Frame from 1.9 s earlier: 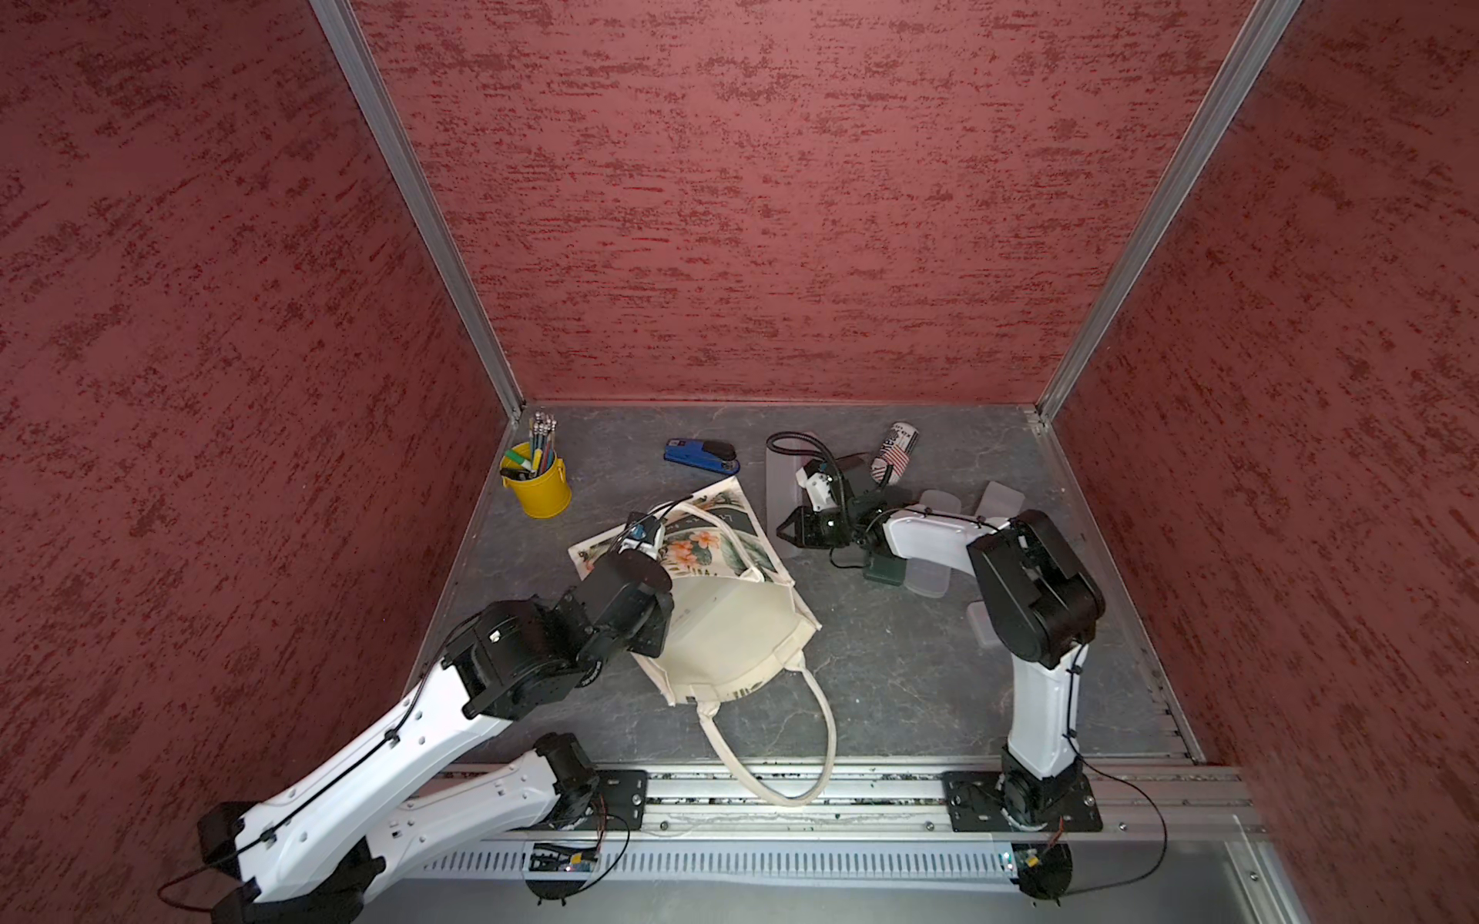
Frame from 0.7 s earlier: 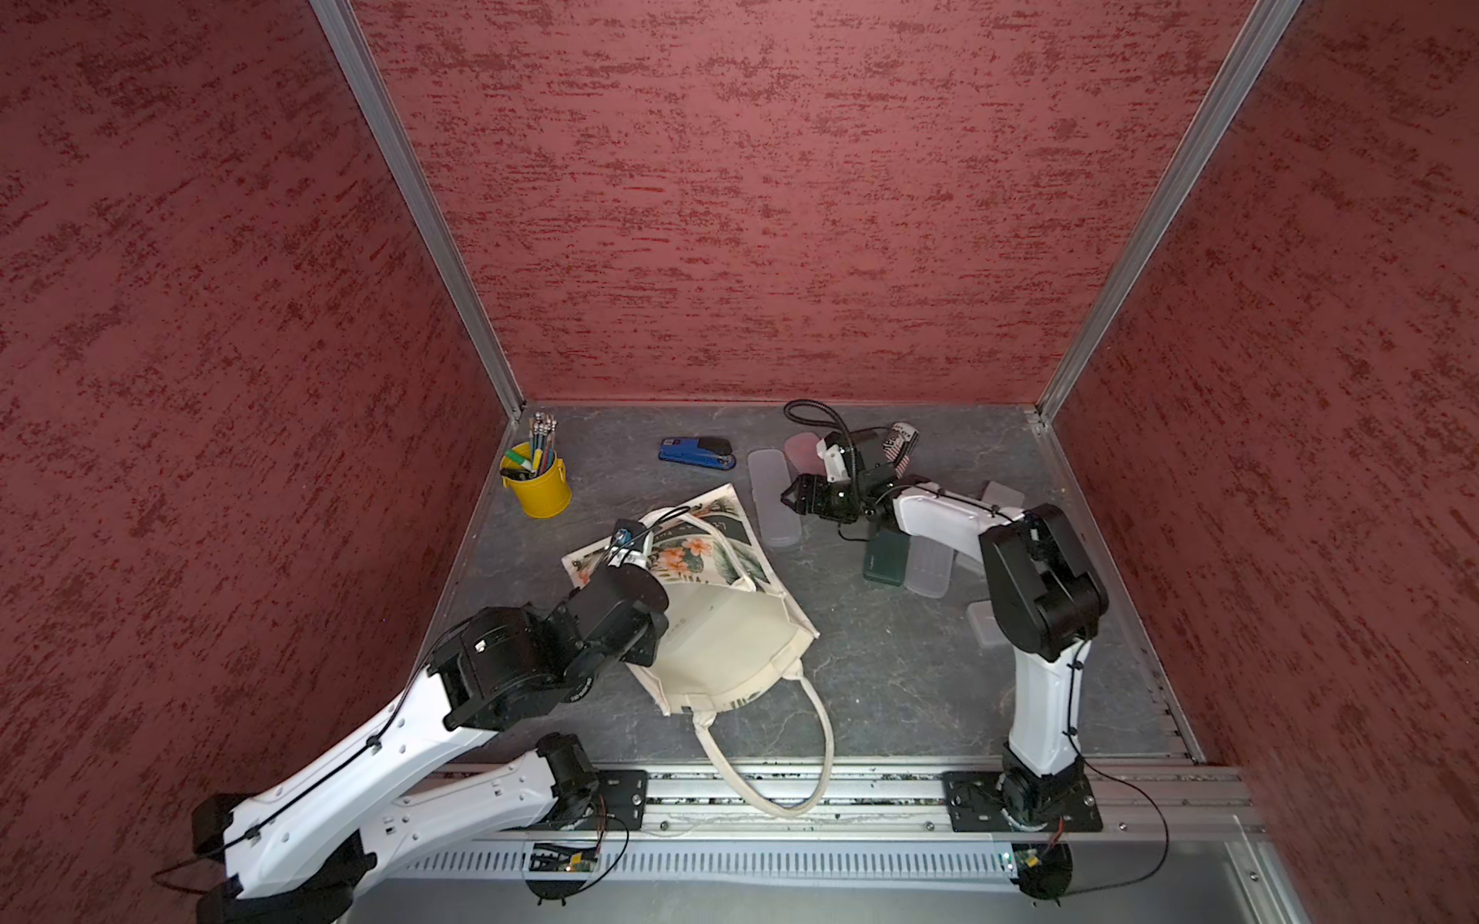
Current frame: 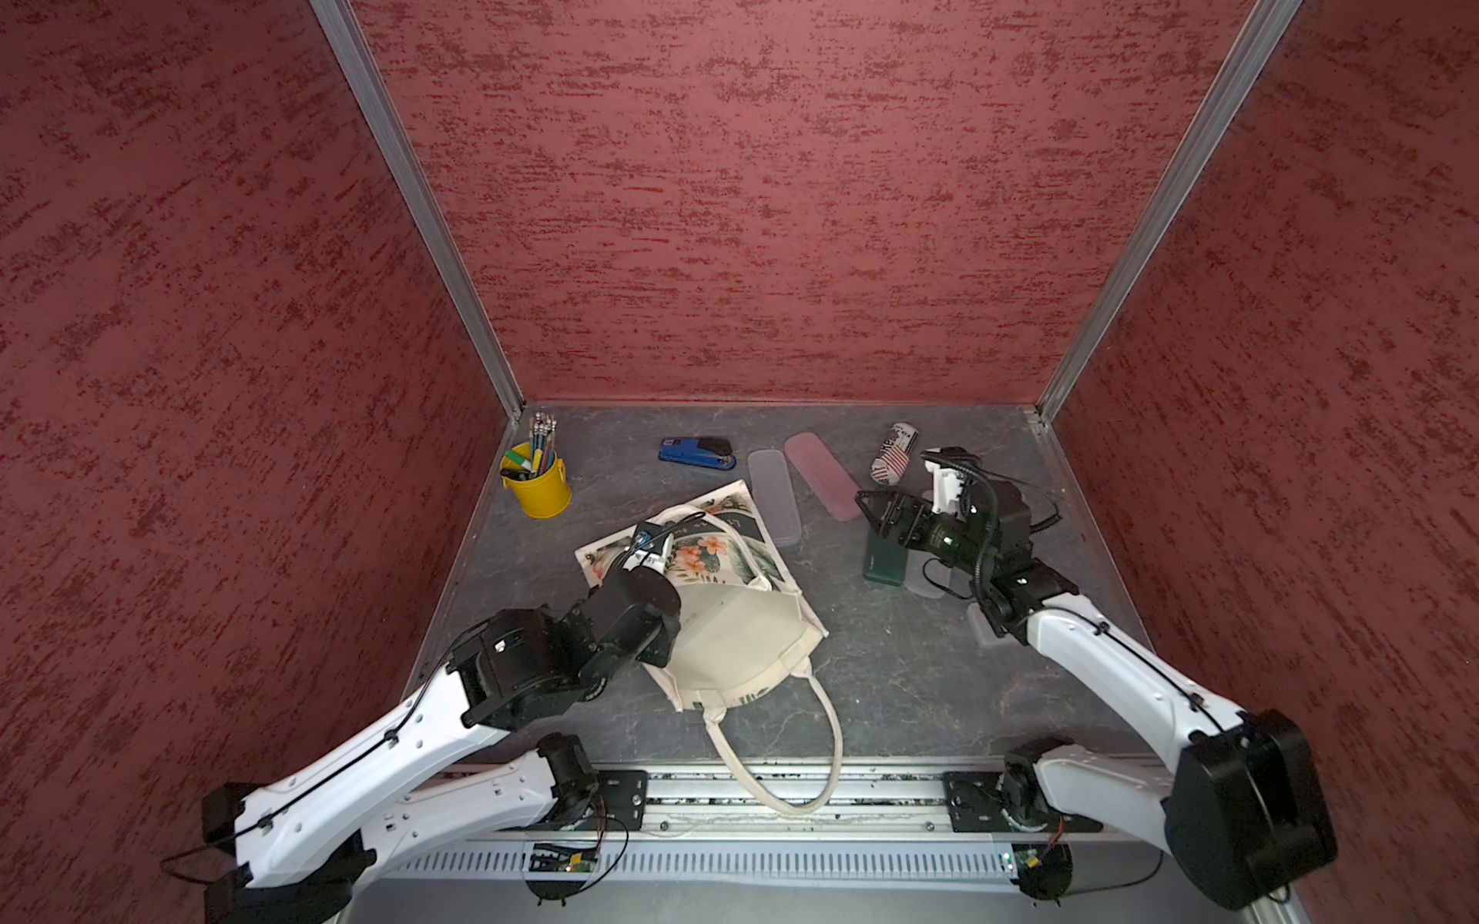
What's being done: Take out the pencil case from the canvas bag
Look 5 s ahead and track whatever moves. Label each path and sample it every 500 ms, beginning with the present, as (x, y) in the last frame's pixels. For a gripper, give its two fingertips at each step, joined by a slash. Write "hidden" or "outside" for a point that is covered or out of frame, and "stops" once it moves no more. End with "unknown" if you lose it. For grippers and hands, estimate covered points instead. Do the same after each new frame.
robot's left gripper: (660, 597)/(665, 599) (676, 594)/(680, 595) (687, 592)/(692, 593) (689, 591)/(694, 593) (690, 591)/(694, 593) (691, 592)/(696, 594) (694, 592)/(699, 594) stops
robot's right gripper: (856, 496)/(889, 504) (830, 559)/(849, 538) (779, 631)/(808, 594) (740, 678)/(779, 630) (726, 709)/(764, 656) (726, 682)/(770, 639) (716, 633)/(765, 616) (725, 612)/(754, 624) (721, 615)/(740, 634) (714, 610)/(729, 628) (716, 611)/(725, 620)

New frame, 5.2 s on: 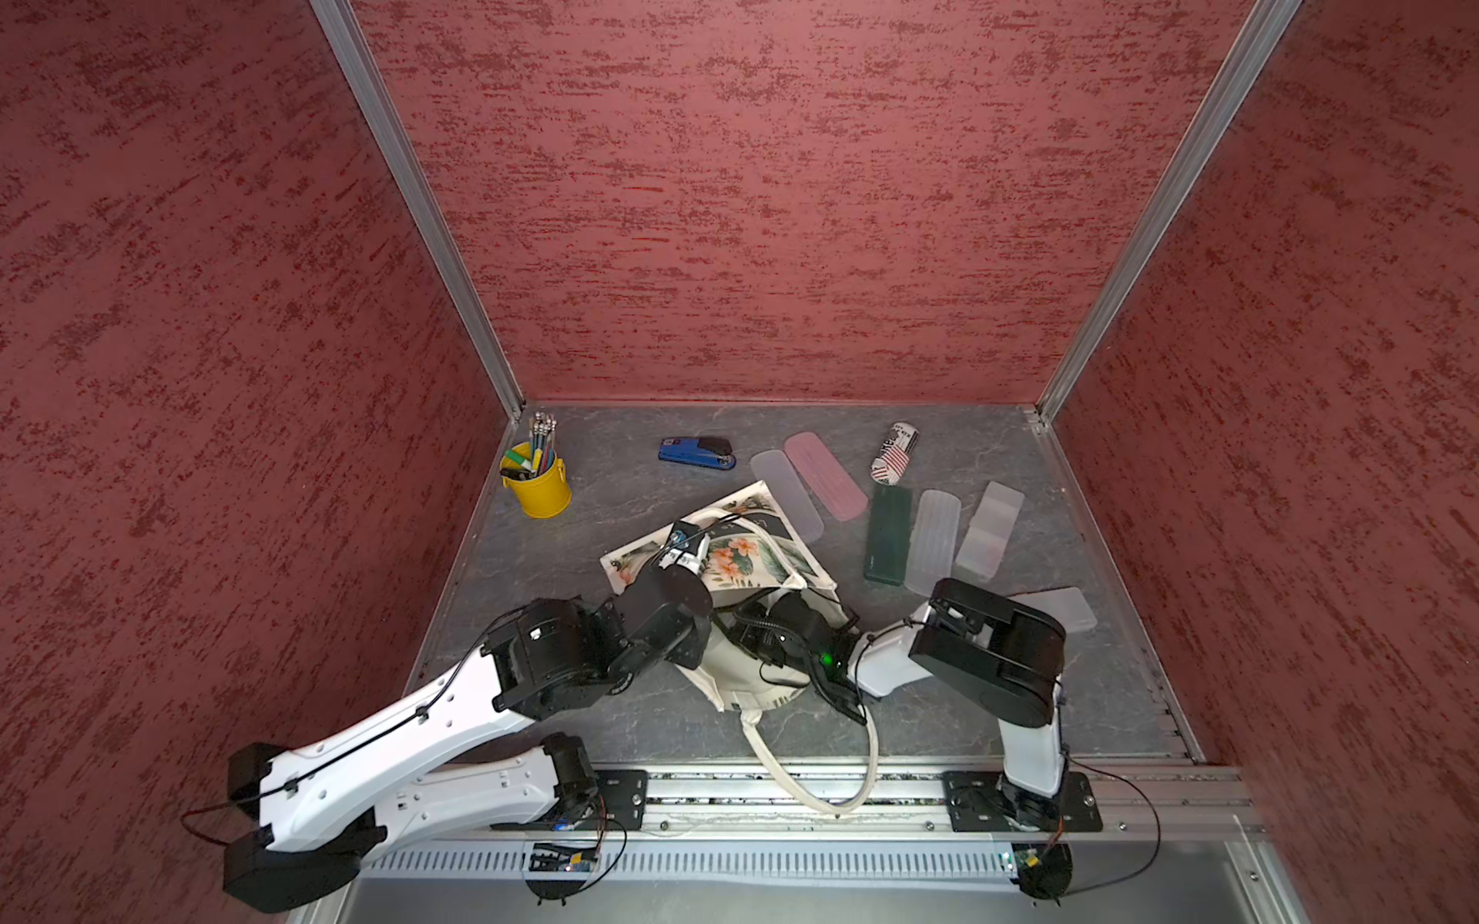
translucent white pencil case: hidden hidden hidden (749, 598) (776, 601) (809, 591) (840, 584) (872, 577) (875, 590) (868, 608) (848, 617)
robot's left gripper: (696, 601)/(701, 603) (699, 592)/(703, 594) (705, 580)/(710, 582) (704, 569)/(709, 570) (718, 556)/(723, 557) (707, 558)/(712, 559) (700, 559)/(705, 560) (678, 559)/(683, 560) (666, 559)/(670, 560) (674, 562)/(679, 563) (681, 561)/(686, 562)
robot's right gripper: (714, 611)/(722, 617) (717, 613)/(727, 614) (720, 625)/(729, 622) (741, 633)/(748, 629) (768, 639)/(774, 634) (797, 635)/(801, 630) (821, 630)/(826, 626) (849, 619)/(857, 617) (869, 596)/(878, 598) (856, 640)/(864, 642) (841, 652)/(848, 654)

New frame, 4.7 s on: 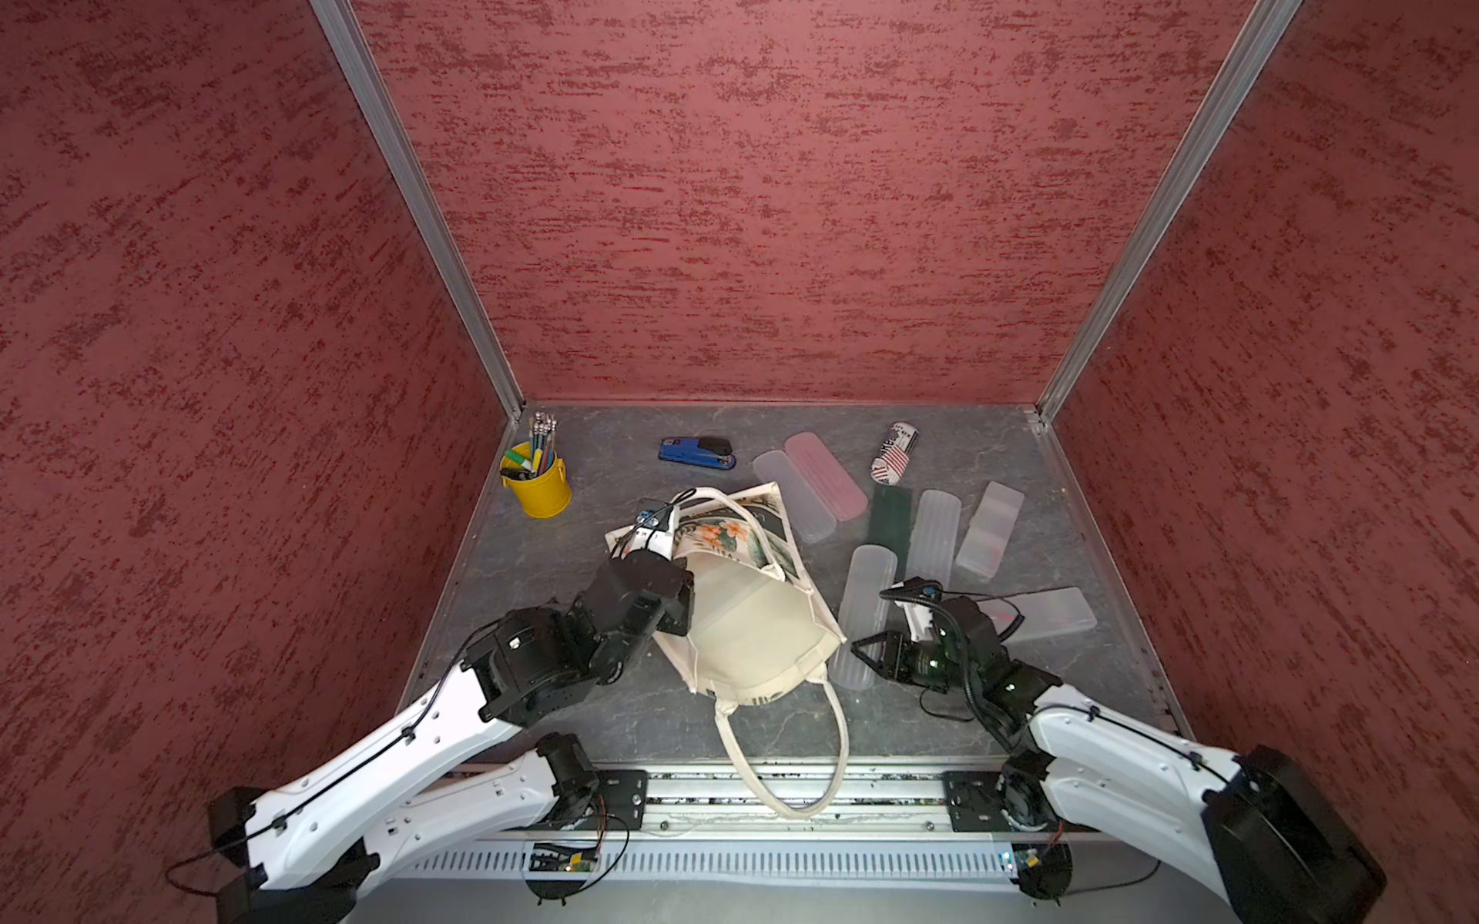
cream canvas bag with floral print: (733, 598) (735, 598) (735, 598) (738, 598) (745, 594) (749, 594) (750, 594) (756, 594) stops
robot's left gripper: (679, 561)/(684, 562) (681, 562)/(686, 563) (683, 562)/(687, 563) (684, 563)/(689, 565) (692, 562)/(697, 563) (700, 560)/(704, 562) (702, 560)/(707, 561) (703, 560)/(707, 561) (714, 564)/(719, 565) (718, 569)/(722, 571) (724, 573)/(728, 575)
robot's right gripper: (851, 648)/(859, 650) (830, 647)/(838, 649) (834, 644)/(852, 648) (845, 628)/(875, 632) (852, 602)/(888, 604) (851, 605)/(872, 592) (766, 678)/(790, 637) (715, 687)/(748, 646) (701, 691)/(737, 656) (730, 653)/(763, 636) (718, 641)/(758, 642)

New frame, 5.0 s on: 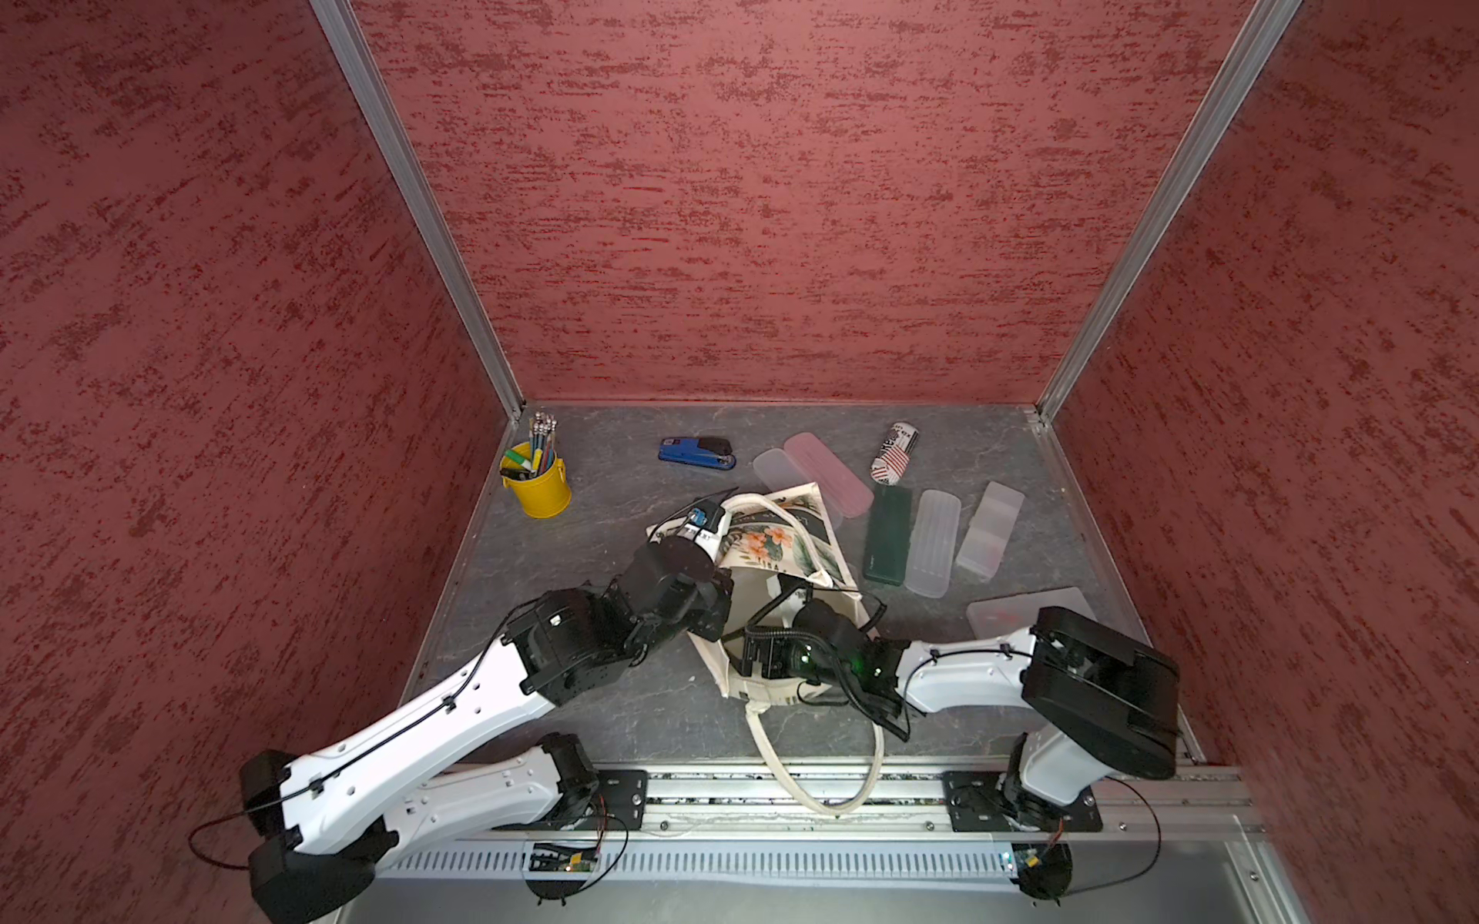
cream canvas bag with floral print: (765, 594) (771, 598) (772, 596) (770, 600) (771, 595) (778, 579) (772, 583) (756, 588) (752, 575) (743, 563) (730, 560)
robot's left gripper: (724, 573)/(728, 575) (730, 581)/(735, 583) (738, 584)/(742, 586) (731, 586)/(735, 588) (715, 588)/(719, 590) (712, 576)/(717, 578) (723, 564)/(727, 566) (714, 540)/(719, 541) (722, 541)/(727, 543) (719, 543)/(724, 544) (711, 548)/(716, 549)
robot's right gripper: (718, 641)/(758, 642) (723, 611)/(753, 634) (741, 589)/(765, 617) (731, 600)/(748, 627) (728, 601)/(736, 612) (759, 575)/(769, 579) (763, 599)/(774, 597) (767, 616)/(781, 608) (761, 623)/(802, 605) (734, 613)/(778, 588) (738, 611)/(748, 603)

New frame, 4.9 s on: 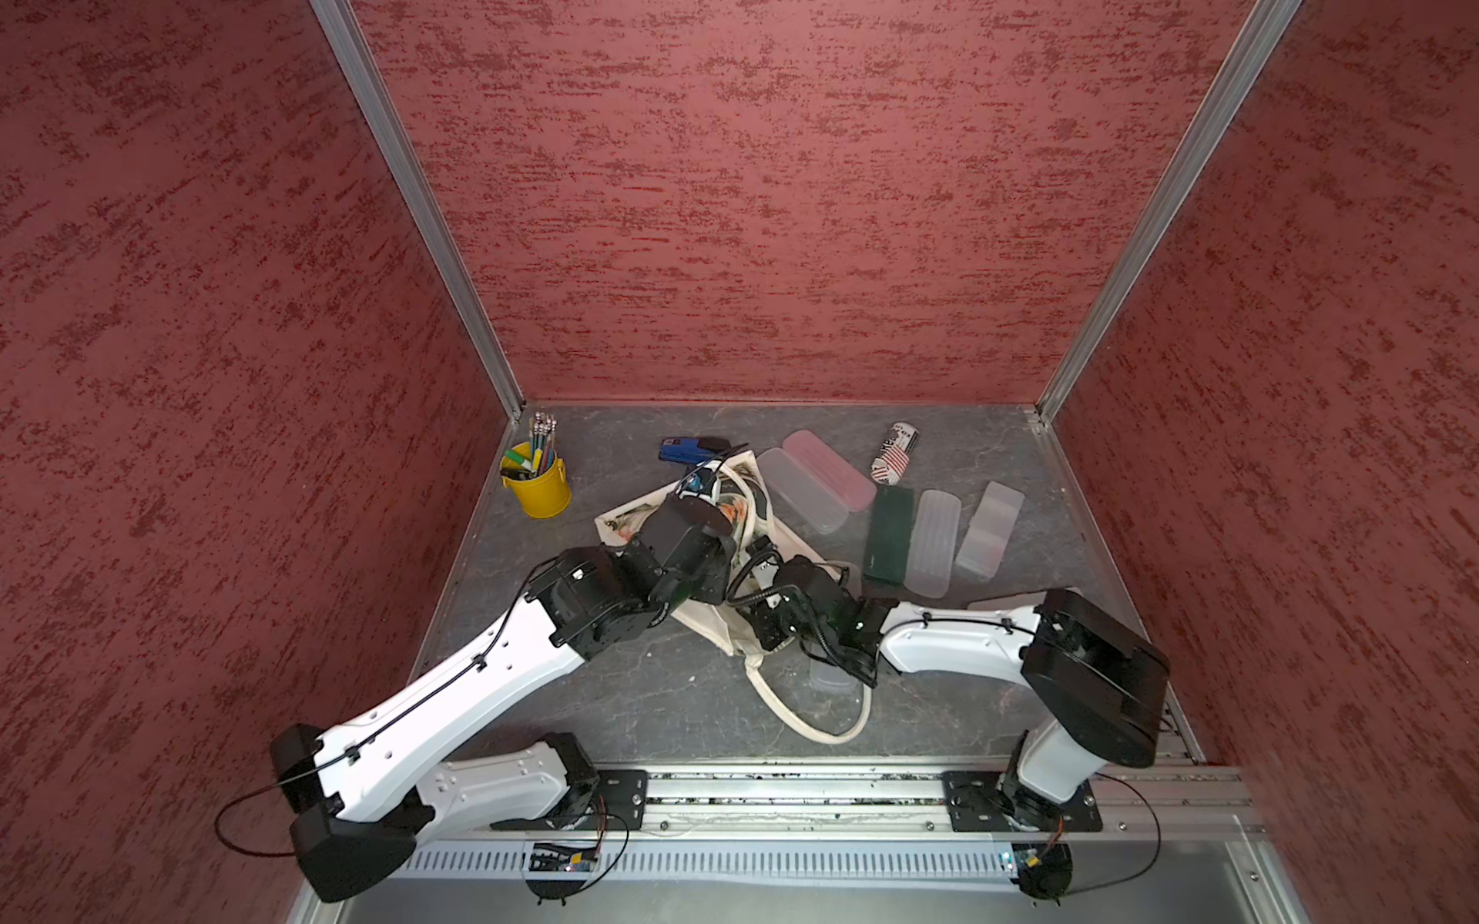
cream canvas bag with floral print: (728, 559) (737, 566) (741, 570) (732, 573) (712, 586) (692, 591) (676, 587) (685, 591) (694, 608) stops
translucent white pencil case: hidden hidden (793, 604) (838, 596) (865, 573) (866, 561) (827, 560) (779, 542) (770, 535) (764, 523) (767, 522)
robot's left gripper: (711, 548)/(716, 549) (705, 554)/(710, 555) (695, 551)/(700, 552) (686, 538)/(690, 539) (664, 538)/(669, 538) (622, 528)/(627, 529) (617, 532)/(622, 532) (622, 534)/(627, 534) (631, 554)/(637, 554) stops
robot's right gripper: (737, 609)/(747, 601) (764, 625)/(775, 617) (824, 643)/(833, 639) (882, 634)/(891, 634) (909, 605)/(918, 608) (877, 604)/(887, 606) (839, 601)/(850, 602) (785, 569)/(796, 568) (773, 559)/(785, 559) (771, 529)/(786, 530) (777, 521)/(800, 521)

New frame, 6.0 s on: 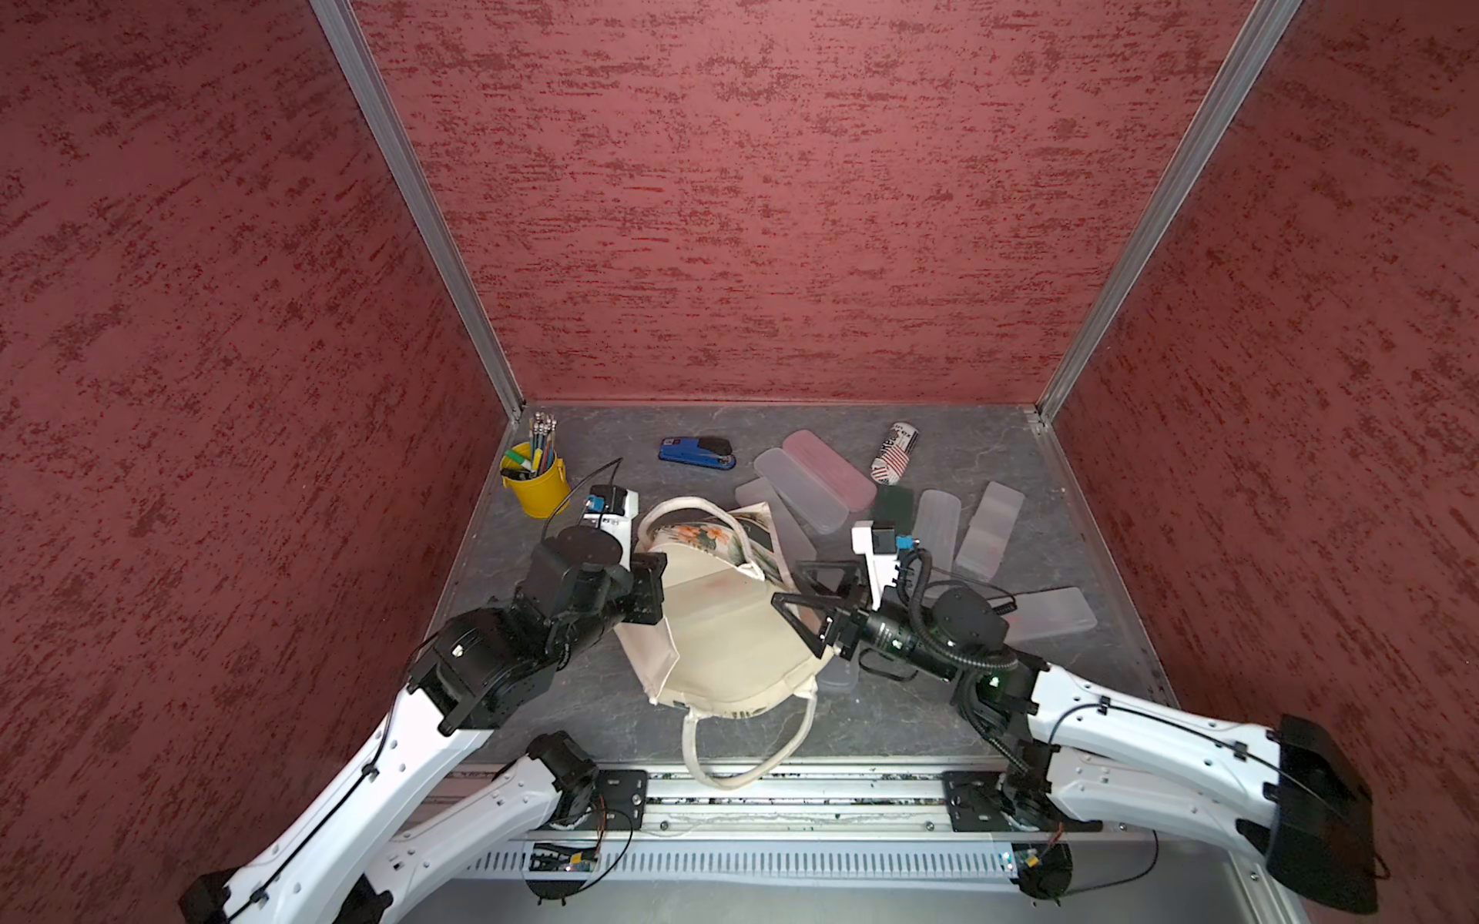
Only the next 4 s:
cream canvas bag with floral print: (721, 610) (729, 609) (736, 608) (740, 609) (742, 611) (743, 614) (748, 615) (755, 616) (760, 617)
robot's left gripper: (660, 559)/(664, 559) (690, 558)/(695, 558) (691, 554)/(696, 555) (695, 553)/(700, 554) (690, 559)/(694, 560) (695, 565)/(700, 566) (695, 590)/(699, 591) (723, 631)/(727, 633) (747, 646)/(751, 649)
robot's right gripper: (773, 599)/(794, 568) (743, 641)/(769, 604) (708, 677)/(737, 625) (704, 692)/(746, 646) (731, 681)/(773, 642) (710, 672)/(754, 646) (727, 646)/(765, 649) (720, 620)/(746, 642) (719, 611)/(739, 638)

